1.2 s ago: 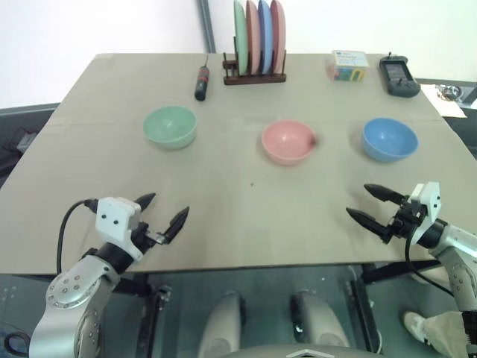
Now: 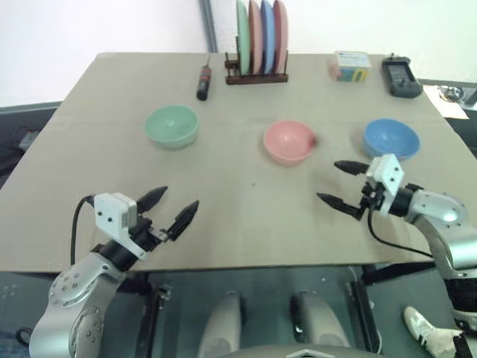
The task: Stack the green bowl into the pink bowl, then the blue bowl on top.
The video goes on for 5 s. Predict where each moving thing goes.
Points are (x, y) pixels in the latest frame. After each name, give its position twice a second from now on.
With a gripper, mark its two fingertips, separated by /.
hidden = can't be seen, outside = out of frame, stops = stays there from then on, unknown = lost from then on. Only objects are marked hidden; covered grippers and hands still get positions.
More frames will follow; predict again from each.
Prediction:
pink bowl: (289, 142) (289, 142) (284, 143) (276, 155) (269, 175) (271, 175) (271, 175) (271, 175) (271, 175) (273, 174) (278, 173)
green bowl: (170, 128) (170, 128) (170, 128) (170, 128) (170, 128) (170, 128) (169, 127) (174, 121) (208, 113) (277, 136) (280, 162)
left gripper: (168, 186)/(199, 200) (178, 195)/(207, 213) (180, 198)/(210, 217) (181, 198)/(211, 217) (182, 190)/(211, 208) (172, 154)/(202, 167) (172, 128)/(196, 140) (185, 130)/(201, 141) (218, 128)/(228, 137) (281, 154)/(284, 167) (289, 145)/(290, 169)
right gripper: (333, 163)/(317, 194) (299, 151)/(291, 181) (288, 152)/(280, 174) (277, 163)/(274, 183) (270, 175)/(275, 205) (299, 139)/(294, 174) (326, 114)/(310, 146) (334, 110)/(315, 142) (334, 110)/(316, 141) (330, 111)/(313, 141) (346, 113)/(326, 140)

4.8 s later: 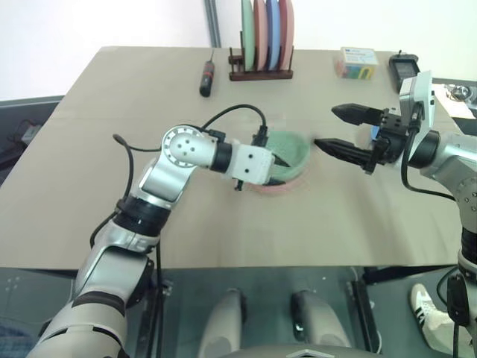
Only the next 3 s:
green bowl: (279, 157) (281, 169) (274, 170) stops
blue bowl: (390, 139) (390, 139) (394, 136) (400, 133) (355, 145) (309, 158) (273, 168)
left gripper: (290, 166)/(286, 183) (288, 114)/(295, 149) (249, 123)/(260, 150) (211, 139)/(224, 159) (200, 145)/(214, 165) (190, 152)/(204, 171) (175, 162)/(191, 180)
right gripper: (331, 110)/(314, 141) (370, 119)/(344, 138) (378, 130)/(359, 146) (384, 140)/(372, 153) (361, 135)/(349, 153) (338, 131)/(326, 153) (337, 133)/(325, 157)

